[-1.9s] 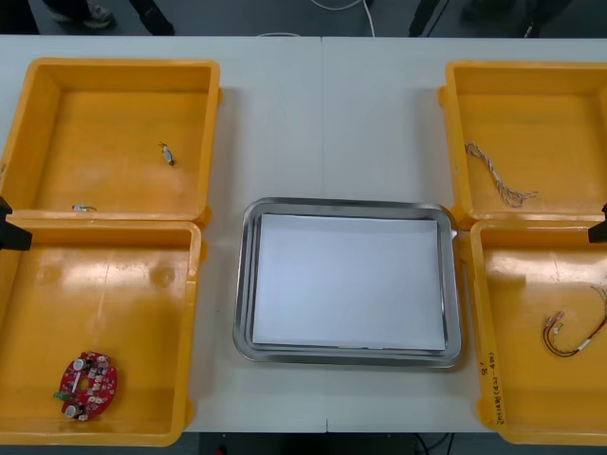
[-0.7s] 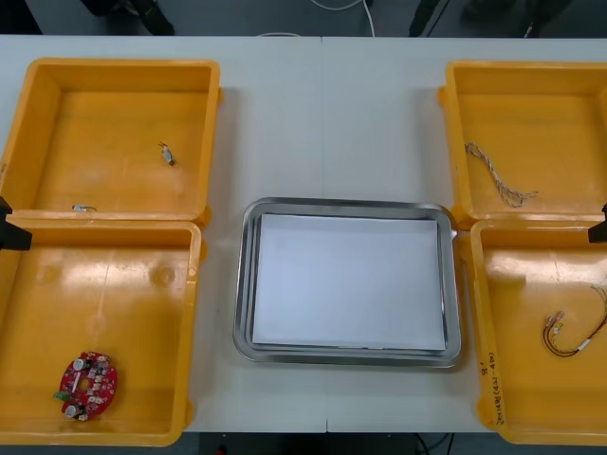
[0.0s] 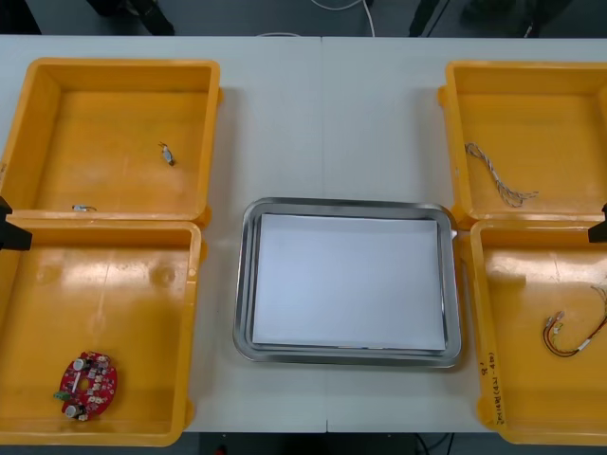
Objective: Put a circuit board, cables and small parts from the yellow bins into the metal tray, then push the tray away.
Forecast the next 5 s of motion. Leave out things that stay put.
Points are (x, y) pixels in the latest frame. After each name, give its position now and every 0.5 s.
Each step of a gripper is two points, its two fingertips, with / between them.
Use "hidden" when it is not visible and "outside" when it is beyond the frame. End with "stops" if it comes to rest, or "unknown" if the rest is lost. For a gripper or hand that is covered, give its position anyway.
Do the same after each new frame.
robot's left gripper: (29, 244)/outside (29, 244)/outside (29, 244)/outside (29, 244)/outside (29, 244)/outside (31, 262)/outside (30, 263)/outside (45, 285)/(8, 287) (56, 301)/(22, 304) (63, 318)/(29, 320) (77, 327)/(45, 329)
robot's right gripper: (591, 238)/outside (591, 238)/outside (591, 238)/outside (591, 238)/outside (591, 238)/outside (591, 238)/outside (596, 226)/outside (602, 246)/outside outside (593, 304)/outside (596, 322)/outside

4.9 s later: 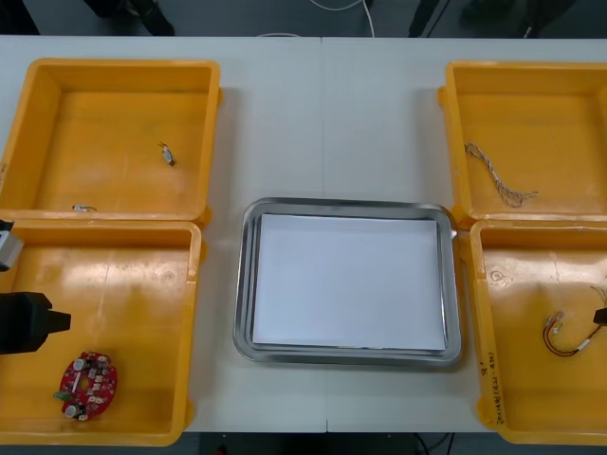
red round circuit board: (88, 386) (88, 386) (88, 386) (88, 386) (88, 386) (86, 386) (84, 386) (82, 387) (77, 357) (94, 329) (103, 324)
multicoloured cable bundle: (577, 328) (577, 328) (577, 328) (577, 328) (577, 328) (578, 331) (579, 334) (580, 337) (596, 330) (602, 299) (599, 276)
robot's left gripper: (71, 323)/(39, 325) (84, 339)/(53, 340) (80, 358)/(50, 357) (79, 374)/(50, 372) (88, 377)/(59, 374) (89, 366)/(61, 362) (90, 364)/(70, 361) (85, 362)/(76, 361) (80, 333)/(71, 331) (100, 304)/(91, 302) (105, 295)/(96, 293)
robot's right gripper: (597, 320)/outside (582, 318)/outside (578, 325)/(601, 351) (572, 331)/(594, 357) (568, 333)/(589, 360) (567, 335)/(588, 362) (583, 347)/(583, 347) (590, 351)/(590, 352) outside outside outside

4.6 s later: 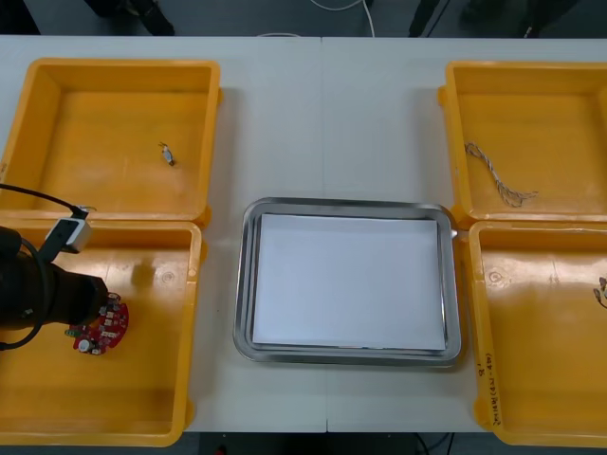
red round circuit board: (99, 323) (104, 324) (109, 325) stops
multicoloured cable bundle: (603, 292) (597, 272) (592, 253) (582, 243) (574, 246) (548, 246) (549, 248) (543, 246) (530, 248) (520, 248) (521, 245)
robot's left gripper: (103, 299)/(94, 298) (105, 295)/(96, 293) (111, 303)/(102, 301) (124, 302)/(96, 296) (88, 287)/(56, 282) (43, 275)/(9, 266) (43, 277)/(11, 266) (50, 270)/(16, 270) (24, 261)/outside (40, 270)/(7, 292) (68, 283)/(40, 307)
robot's right gripper: outside outside outside (600, 239)/(601, 239) (583, 244)/(584, 243) (555, 244)/(556, 244) (554, 246)/(555, 246) (549, 245)/(550, 244) (529, 246)/(530, 246) stops

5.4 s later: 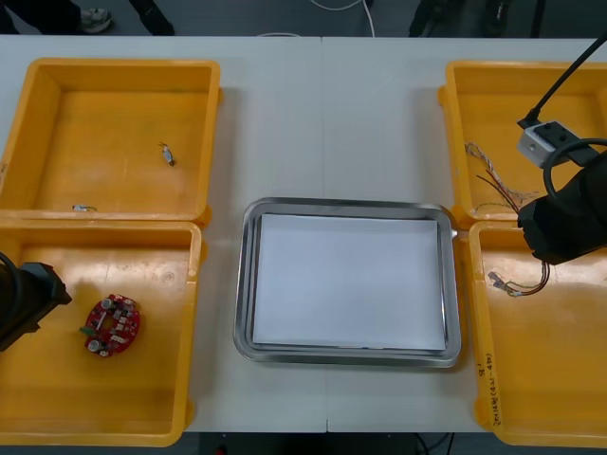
red round circuit board: (112, 325) (112, 325) (112, 330) (111, 335) (111, 337) (105, 330) (90, 309) (98, 281) (134, 258) (178, 245) (235, 247)
robot's left gripper: (68, 300)/(40, 324) (92, 306)/(64, 328) (98, 314)/(72, 336) (92, 324)/(78, 336) (88, 326)/(86, 327) (90, 321)/(88, 323) (58, 301)/(56, 303) (65, 254)/(62, 256) (118, 231)/(115, 232) (168, 212)/(165, 212) (230, 206)/(227, 206)

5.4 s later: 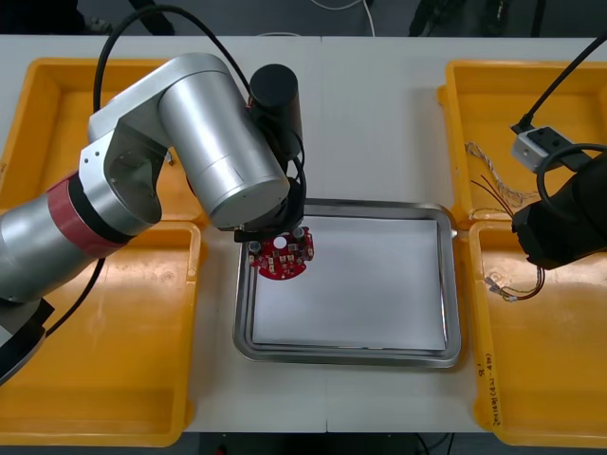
red round circuit board: (281, 249) (288, 271) (286, 297) (291, 306) (294, 309) stops
multicoloured cable bundle: (519, 248) (518, 249) (518, 249) (517, 249) (516, 250) (513, 250) (508, 252) (486, 260) (464, 268) (426, 284) (409, 301)
robot's left gripper: (267, 217)/(264, 217) (274, 239)/(271, 239) (273, 267)/(271, 267) (278, 273)/(276, 273) (278, 279)/(276, 279) (293, 278)/(263, 279) (293, 277)/(262, 280) (277, 239)/(245, 245) (215, 201)/(181, 210) (153, 166)/(118, 174) (103, 155)/(68, 157)
robot's right gripper: (525, 246)/(526, 246) (524, 247)/(525, 247) (524, 247)/(525, 247) (524, 247)/(525, 246) (523, 247)/(524, 247) (519, 248)/(520, 248) (518, 248)/(519, 248) (517, 249)/(518, 248) (472, 268)/(473, 268) (430, 275)/(430, 274) (413, 295)/(413, 294)

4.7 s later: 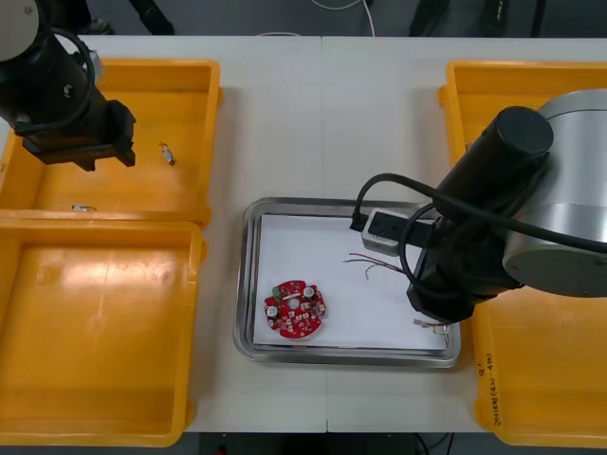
multicoloured cable bundle: (417, 292) (404, 307) (403, 314) stops
small silver motor with wires: (82, 208) (82, 208) (82, 208) (82, 208) (82, 208) (82, 208) (82, 208) (82, 208) (91, 203) (93, 188) (97, 177)
robot's left gripper: (130, 162)/(95, 166) (92, 150)/(57, 154) (87, 156)/(54, 164) (89, 176)/(58, 180) (94, 184)/(64, 188) (104, 198)/(75, 203) (107, 203)/(83, 206) (96, 204)/(95, 204) (99, 189)/(98, 190) (86, 169)/(86, 169) (96, 147)/(95, 147)
robot's right gripper: (422, 284)/(422, 283) (413, 295)/(413, 294) (417, 305)/(417, 304) (415, 312)/(415, 311) (408, 315)/(408, 315) (408, 329)/(406, 299) (399, 316)/(399, 284) (408, 265)/(414, 233) (426, 189)/(448, 167) (464, 159)/(491, 145) (500, 137)/(531, 128)

